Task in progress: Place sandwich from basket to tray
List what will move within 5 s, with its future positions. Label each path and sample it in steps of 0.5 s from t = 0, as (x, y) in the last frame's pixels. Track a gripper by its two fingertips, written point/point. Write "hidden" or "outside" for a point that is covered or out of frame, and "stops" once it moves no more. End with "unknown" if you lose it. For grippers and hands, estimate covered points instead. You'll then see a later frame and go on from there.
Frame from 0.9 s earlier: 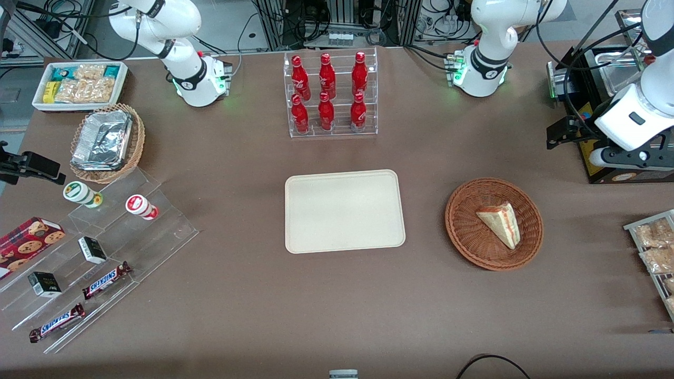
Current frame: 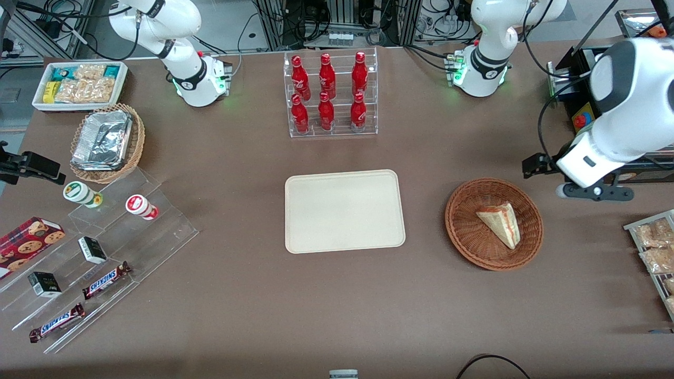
wrapped triangular sandwich: (501, 223) (501, 223) (501, 223) (501, 223) (501, 223) (501, 223) (501, 225) (458, 229) (413, 226) (366, 218) (348, 214)
gripper: (527, 175)/(564, 177) (508, 192)/(541, 193) (502, 204)/(530, 196) (499, 219)/(517, 199) (493, 224)/(511, 204) (493, 223)/(504, 211) (500, 217)/(505, 214) (462, 220)/(468, 218) (402, 216)/(407, 215) (358, 208)/(363, 206) (341, 203)/(346, 201)

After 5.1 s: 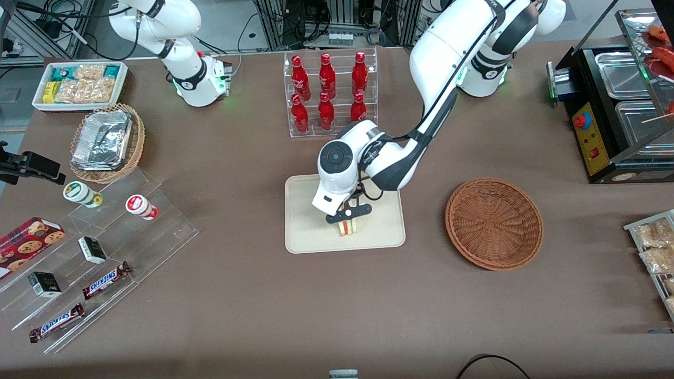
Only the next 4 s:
gripper: (341, 203)/(346, 201) (341, 203)/(346, 201) (337, 204)/(351, 200) (328, 205)/(356, 196) (355, 206)/(387, 197) (412, 224)/(447, 216) (465, 205)/(502, 204) (496, 177)/(536, 182) (523, 174)/(563, 179)

